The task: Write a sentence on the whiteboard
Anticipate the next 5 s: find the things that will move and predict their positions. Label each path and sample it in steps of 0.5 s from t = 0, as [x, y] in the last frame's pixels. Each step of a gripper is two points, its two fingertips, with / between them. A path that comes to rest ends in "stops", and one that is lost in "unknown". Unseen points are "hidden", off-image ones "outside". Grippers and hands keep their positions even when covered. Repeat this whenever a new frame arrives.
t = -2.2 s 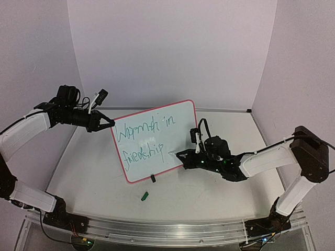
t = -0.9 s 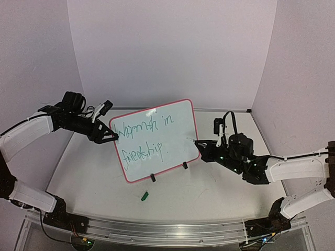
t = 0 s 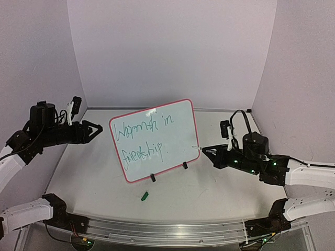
white marker pen: [205, 150] [199, 157] [199, 161] [200, 160] [201, 160] stops
left gripper: [102, 130]/[101, 127] [118, 166]/[117, 162] [139, 189]/[139, 185] [148, 198]/[149, 194] [155, 202]/[156, 198] [164, 201]/[164, 198] [161, 197]/[162, 194] [158, 196]/[159, 193] [159, 194]/[160, 191] [159, 195]/[160, 192] [155, 199]/[156, 195]
right gripper: [202, 151]/[203, 148] [196, 158]/[197, 156] [195, 161]/[196, 159] [196, 161]/[197, 158] [198, 160]/[199, 158] stops

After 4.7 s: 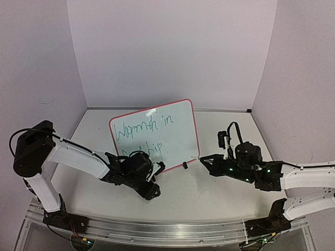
white marker pen: [203, 159] [203, 159] [203, 159] [206, 156] [197, 162] [190, 166] [185, 169] [183, 171] [181, 173] [179, 175] [177, 177]
green marker cap: hidden hidden [149, 194] [150, 195] [160, 172] [164, 178] [164, 180] [164, 180] [164, 180] stops
left gripper: [159, 196]/[160, 192] [152, 201]/[154, 197] [148, 197]/[150, 192] [149, 198]/[151, 193] [158, 175]/[158, 172] [160, 182]/[160, 179] [160, 183]/[161, 180] [160, 183]/[161, 180] [160, 183]/[161, 180] [160, 184]/[161, 181] [159, 186]/[160, 183]
right gripper: [199, 161]/[200, 157] [199, 161]/[200, 157] [199, 161]/[200, 157] [203, 157]/[204, 154] [195, 164]/[196, 161] [190, 168]/[190, 165] [184, 170]/[184, 168] [181, 173]/[181, 170] [178, 175]/[177, 172] [175, 178]/[174, 175] [173, 180]/[173, 177]

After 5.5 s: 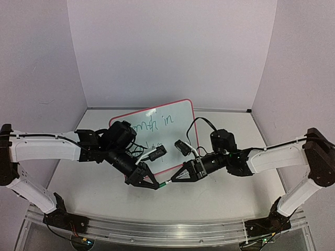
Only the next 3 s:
white marker pen: [176, 178] [203, 161] [224, 156] stops
green marker cap: [162, 185] [190, 164] [213, 155] stops
left gripper: [158, 188]/[159, 185] [148, 174]/[148, 170] [128, 167]/[128, 163] [114, 163]/[113, 159] [104, 157]/[103, 151] [94, 151]/[93, 142] [85, 145]/[82, 133]
right gripper: [172, 181]/[171, 179] [200, 163]/[200, 160] [224, 152]/[226, 147] [232, 142]/[240, 133] [239, 144]/[245, 133] [246, 145]/[250, 134] [252, 146]/[256, 135]

